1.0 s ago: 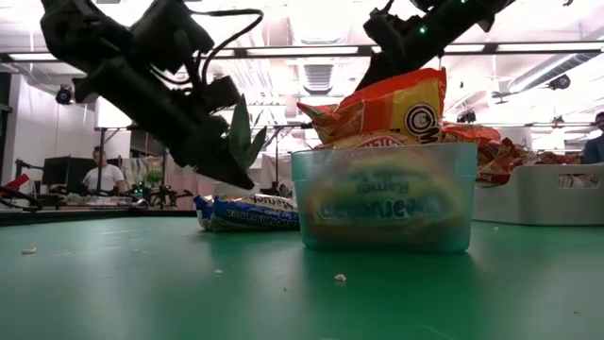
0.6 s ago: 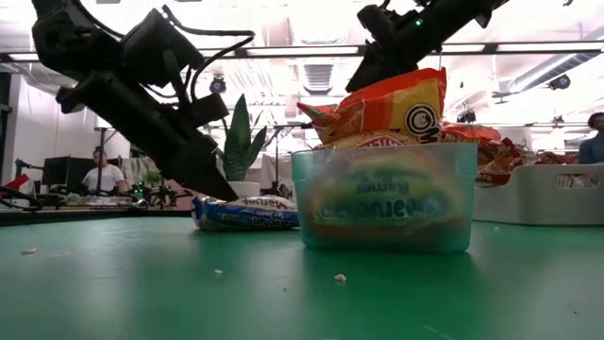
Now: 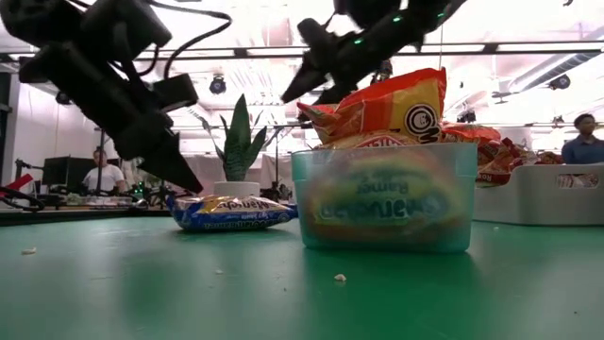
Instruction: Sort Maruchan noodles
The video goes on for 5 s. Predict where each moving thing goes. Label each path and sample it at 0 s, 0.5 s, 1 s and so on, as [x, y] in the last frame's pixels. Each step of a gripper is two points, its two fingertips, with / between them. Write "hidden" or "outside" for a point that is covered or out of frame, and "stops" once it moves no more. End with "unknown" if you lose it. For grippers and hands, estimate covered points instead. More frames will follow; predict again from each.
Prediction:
blue Maruchan ramen packet: [232, 213] [226, 212] [224, 209] [222, 206] [218, 195] [239, 144] [288, 109] hidden hidden hidden hidden
robot's left gripper: [200, 189]/[200, 189] [198, 205]/[198, 205] [189, 231]/[189, 231] [191, 228]/[191, 228] [185, 219]/[185, 219] [187, 98]/[187, 98] [188, 60]/[188, 60] [191, 59]/[191, 59] [192, 65]/[192, 65] stops
robot's right gripper: [286, 99]/[299, 115] [258, 151]/[275, 163] [250, 173]/[268, 185] [223, 190]/[239, 201] [228, 186]/[229, 187] [244, 111]/[244, 111] [322, 109]/[322, 109] [337, 154]/[337, 154] [353, 154]/[354, 155] [350, 149]/[361, 152] [344, 138]/[351, 138]

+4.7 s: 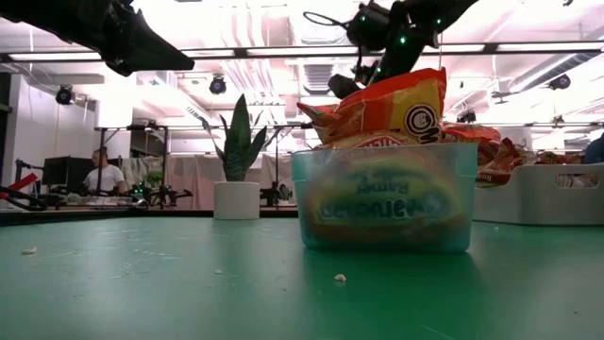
robot's left gripper: [192, 64]/[192, 64] [192, 65]/[192, 65] [192, 65]/[192, 65] [191, 60]/[191, 60] [164, 24]/[164, 24] [143, 33]/[143, 33] [141, 75]/[141, 75] stops
robot's right gripper: [351, 132]/[362, 135] [342, 163]/[343, 163] [344, 171]/[344, 171] [366, 88]/[366, 88] [447, 63]/[447, 63] [480, 47]/[480, 47] [478, 65]/[478, 65] stops

